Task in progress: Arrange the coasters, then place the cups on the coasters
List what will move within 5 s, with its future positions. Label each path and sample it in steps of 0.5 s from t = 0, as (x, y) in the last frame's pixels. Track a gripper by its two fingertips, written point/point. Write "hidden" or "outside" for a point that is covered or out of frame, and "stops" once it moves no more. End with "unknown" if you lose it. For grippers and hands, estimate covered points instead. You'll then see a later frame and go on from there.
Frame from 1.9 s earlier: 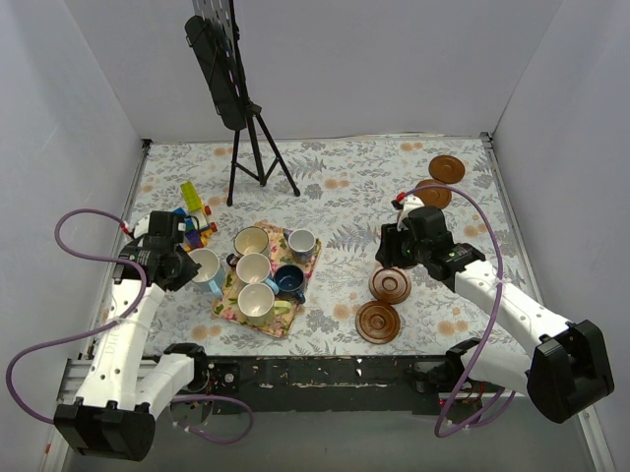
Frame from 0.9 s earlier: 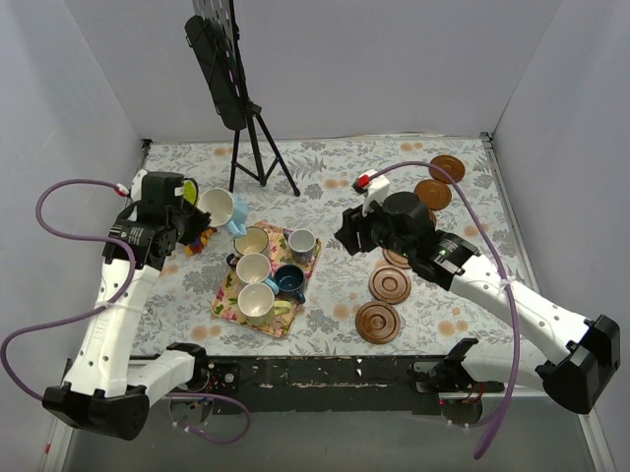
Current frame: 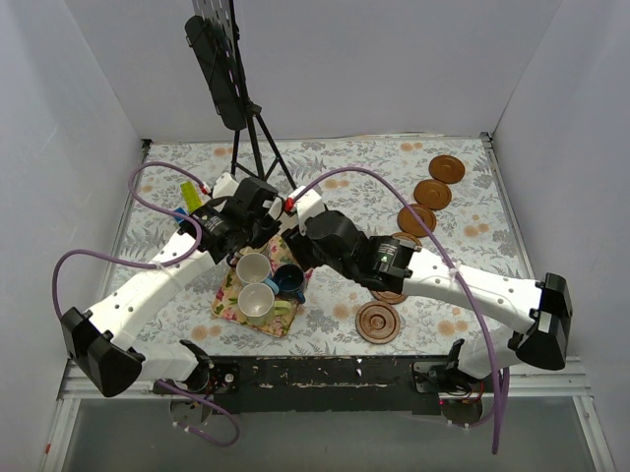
light blue mug: (285, 219) hidden hidden hidden hidden (344, 213) (405, 191) (441, 157) (451, 140) (451, 143) (449, 149)
robot's left gripper: (274, 228)/(275, 227) (279, 227)/(281, 225) (280, 230)/(282, 228) (282, 233)/(288, 228) (278, 230)/(300, 211) (270, 212)/(301, 191) (283, 194)/(320, 194) (286, 197)/(320, 208) (274, 192)/(308, 202) stops
robot's right gripper: (293, 247)/(311, 232) (301, 248)/(314, 238) (303, 241)/(310, 236) (309, 245)/(313, 242) (316, 242)/(320, 239) (343, 237)/(348, 235) (414, 210)/(419, 209) (444, 173)/(448, 174) (460, 151)/(464, 151) (453, 160)/(457, 160) (456, 161)/(460, 160)

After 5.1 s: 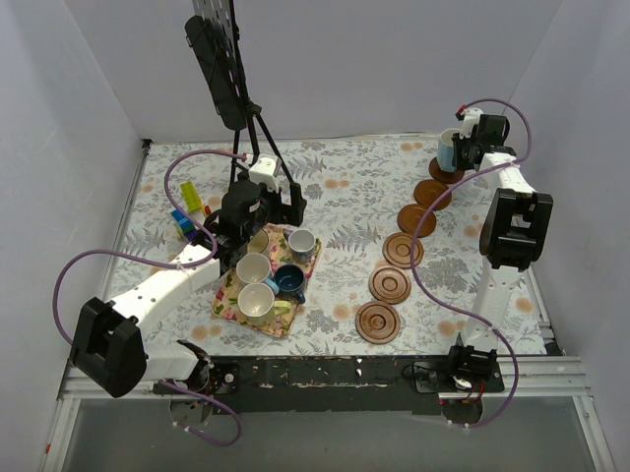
robot's left gripper: (272, 193)/(306, 201) (271, 192)/(306, 200) (271, 192)/(306, 200) (272, 192)/(306, 200) (272, 192)/(306, 200) (272, 192)/(306, 200) (272, 193)/(306, 200) (272, 193)/(306, 200) (274, 194)/(308, 200) (237, 220)/(272, 211) (208, 277)/(243, 262)
robot's right gripper: (455, 162)/(459, 161) (455, 165)/(458, 164) (455, 165)/(459, 164) (456, 165)/(460, 164) (456, 165)/(460, 165) (456, 166)/(464, 165) (454, 165)/(470, 164) (455, 161)/(472, 159) (458, 165)/(476, 165) (452, 174)/(467, 176) (446, 186)/(459, 188)

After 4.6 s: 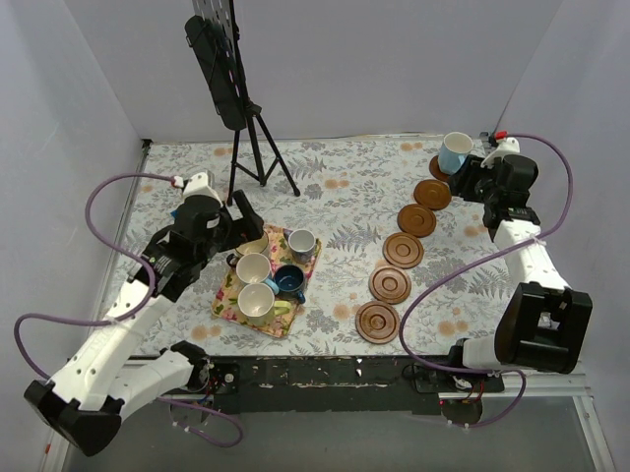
light green mug: (260, 304) (260, 304) (260, 304) (260, 304) (259, 301) (258, 297) (254, 290) (259, 269) (291, 242) (316, 239) (314, 242)
robot's left gripper: (226, 230)/(262, 219) (209, 284)/(242, 269) (217, 300)/(246, 288) (230, 305)/(244, 299) (240, 303)/(243, 302) (238, 305)/(241, 304) (234, 292)/(237, 291) (230, 266)/(233, 266) (277, 239)/(280, 239) (300, 230)/(303, 231) (302, 235)/(305, 235)
robot's right gripper: (449, 178)/(464, 180) (444, 192)/(458, 194) (442, 202)/(456, 204) (440, 209)/(453, 211) (439, 210)/(452, 212) (438, 211)/(451, 213) (439, 208)/(452, 210) (433, 201)/(447, 200) (369, 207)/(379, 197) (337, 254)/(344, 239) (327, 263)/(333, 248)

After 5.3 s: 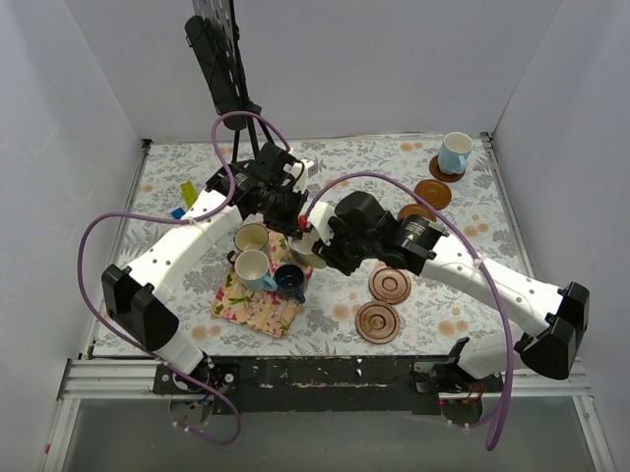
light green mug: (312, 245) (313, 243) (326, 238) (368, 210) (410, 185) (433, 173) (437, 172) (437, 176) stops
robot's left gripper: (300, 236)/(303, 237) (300, 235)/(303, 235) (286, 207)/(318, 216) (246, 194)/(282, 198) (219, 206)/(256, 204) (201, 206)/(237, 200) stops
robot's right gripper: (327, 263)/(332, 251) (331, 254)/(333, 249) (342, 253)/(345, 248) (381, 225)/(385, 222) (421, 195)/(426, 194) (438, 185)/(442, 184) (444, 182)/(448, 181) (439, 192)/(443, 191) stops

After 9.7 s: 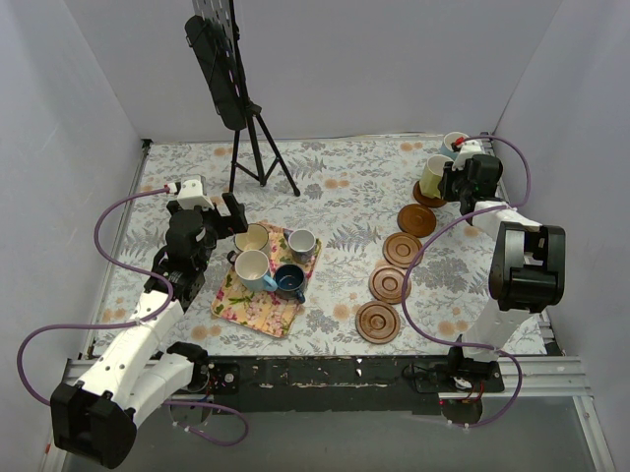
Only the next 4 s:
robot's left gripper: (206, 209)/(242, 204) (206, 209)/(242, 204) (206, 209)/(242, 204) (206, 209)/(242, 204) (206, 209)/(242, 204) (207, 214)/(242, 207) (201, 242)/(235, 227) (219, 262)/(244, 251) (231, 268)/(246, 260)
robot's right gripper: (441, 184)/(446, 184) (443, 185)/(448, 184) (442, 185)/(450, 184) (441, 184)/(456, 182) (452, 169)/(475, 167) (452, 179)/(475, 179) (449, 176)/(470, 177) (444, 184)/(464, 184) (439, 189)/(458, 189)

